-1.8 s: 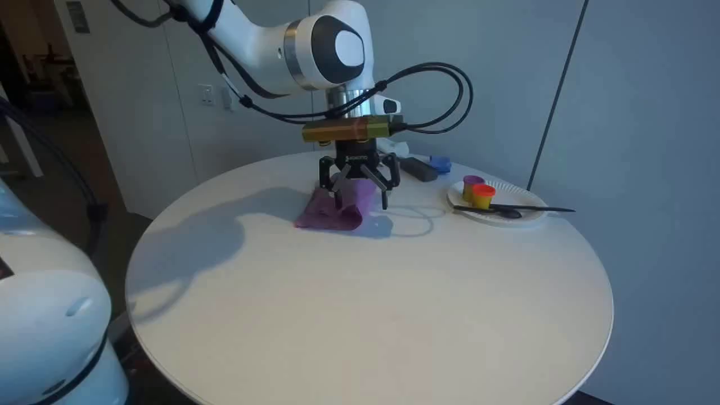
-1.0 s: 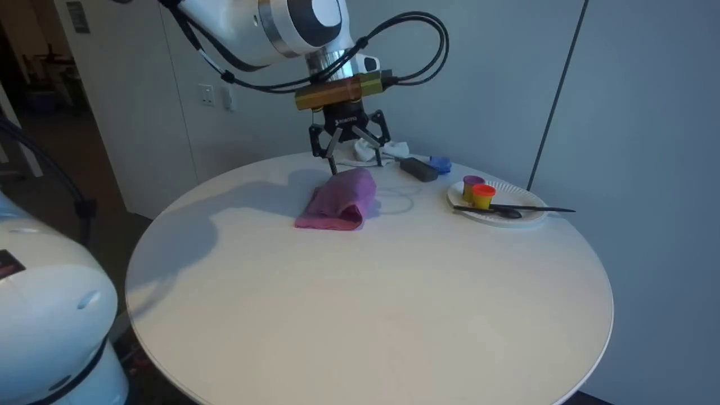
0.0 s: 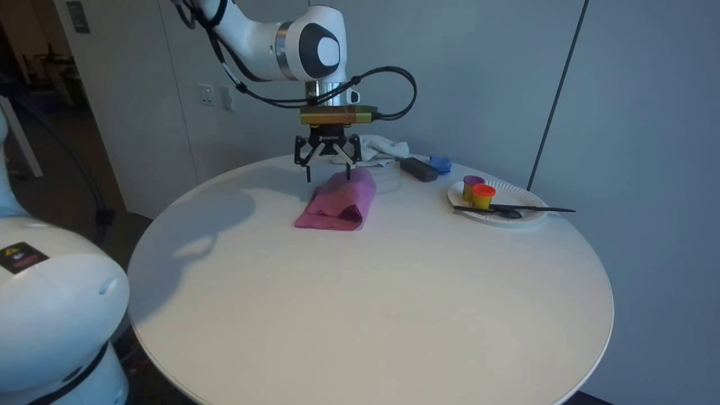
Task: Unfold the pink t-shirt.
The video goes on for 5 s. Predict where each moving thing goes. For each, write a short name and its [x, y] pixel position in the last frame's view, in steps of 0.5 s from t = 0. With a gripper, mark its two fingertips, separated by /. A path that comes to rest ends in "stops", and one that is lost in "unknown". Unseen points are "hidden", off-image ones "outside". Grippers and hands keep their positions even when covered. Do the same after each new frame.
pink t-shirt: [339, 204] [339, 204] [340, 204] [340, 204] [342, 201] [348, 195] [349, 207] [345, 210] [323, 172] [300, 135] [325, 149]
gripper: [347, 179]/[311, 182] [353, 191]/[321, 192] [349, 195]/[335, 194] [345, 194]/[343, 194] [349, 178]/[347, 178] [376, 155]/[374, 155] [378, 206]/[376, 206] [341, 174]/[340, 174] [294, 116]/[293, 116] [296, 89]/[295, 89] [341, 121]/[340, 121]

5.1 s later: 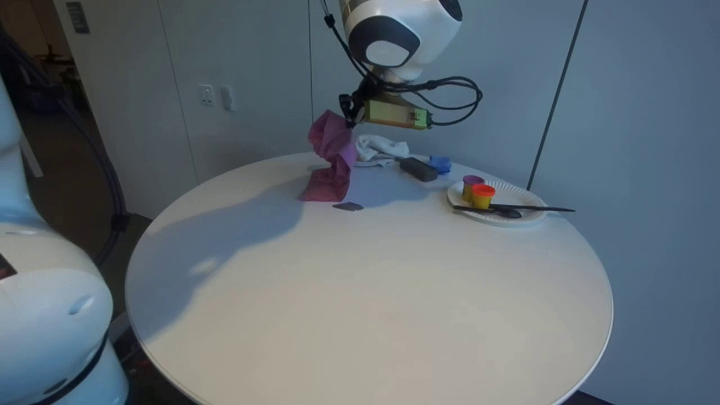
pink t-shirt: [333, 156] [345, 169] [350, 177] [356, 184] [364, 186] [370, 186] stops
gripper: [349, 129]/[348, 128] [368, 145]/[366, 144] [388, 160]/[386, 159] [412, 185]/[406, 184] [449, 195]/[420, 198] [424, 144]/[388, 158] [359, 133]/[322, 142] [355, 177]/[318, 181] [362, 183]/[328, 189] [377, 188]/[344, 196] [382, 185]/[352, 196]

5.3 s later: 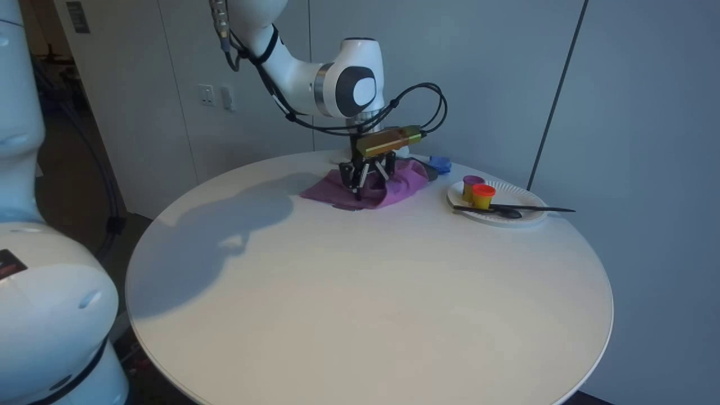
pink t-shirt: [371, 186] [376, 182] [375, 182] [375, 182] [374, 183] [370, 188] [360, 197] [356, 203] [353, 209] stops
gripper: [381, 191]/[358, 200] [377, 192]/[369, 196] [374, 186]/[356, 194] [375, 188]/[361, 194] [366, 193]/[364, 193] [372, 167]/[369, 168] [373, 127]/[370, 129] [362, 113]/[359, 116] [361, 135]/[359, 138] [331, 155]/[330, 158] [367, 155]/[366, 158]

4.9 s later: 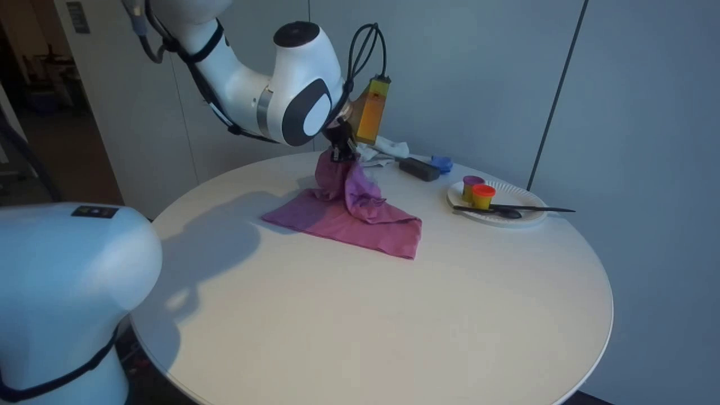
pink t-shirt: [349, 211] [356, 209] [359, 204] [348, 197] [341, 195] stops
gripper: [352, 155]/[351, 158] [385, 157]/[385, 161] [379, 153]/[379, 156] [325, 139]/[326, 143] [352, 155]/[348, 176] [400, 151]/[383, 177] [373, 152]/[348, 172] [372, 171]/[346, 188] [368, 172]/[343, 188] [371, 180]/[348, 194] [368, 187]/[355, 194]

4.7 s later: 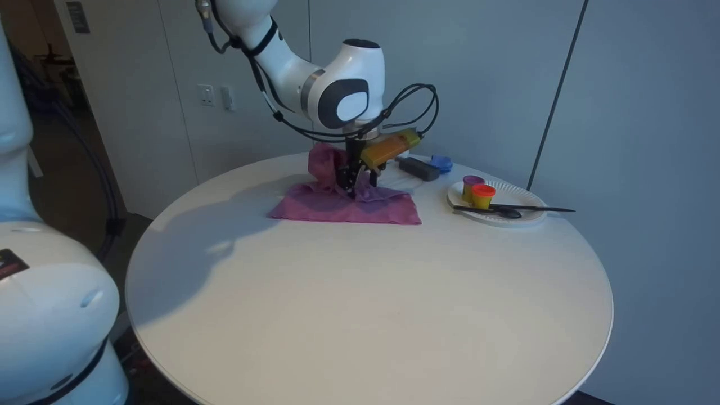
pink t-shirt: [342, 195] [347, 190] [352, 185] [349, 189] [349, 189] [349, 189] [349, 189] [350, 189] [352, 188] [366, 184] [371, 185]
gripper: [372, 186]/[352, 197] [365, 186]/[359, 190] [375, 159]/[374, 161] [398, 149]/[397, 152] [399, 164]/[394, 171] [401, 172]/[382, 187] [389, 170]/[368, 185] [387, 185]/[377, 192] [384, 184]/[382, 185] [399, 153]/[398, 155] [415, 149]/[413, 150]

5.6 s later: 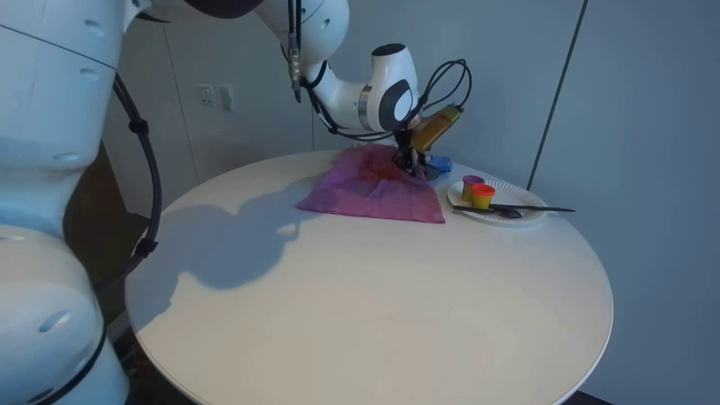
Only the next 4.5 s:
pink t-shirt: [375, 188] [375, 188] [375, 188] [375, 188] [374, 190] [372, 197] [350, 205] [330, 213] [321, 218] [322, 219]
gripper: [421, 166]/[412, 175] [404, 149]/[383, 165] [384, 179]/[358, 188] [379, 196]/[353, 202] [379, 198]/[354, 204] [366, 212]/[356, 214] [340, 214]/[339, 214] [308, 219]/[305, 219] [307, 224]/[295, 223] [336, 202]/[306, 203]

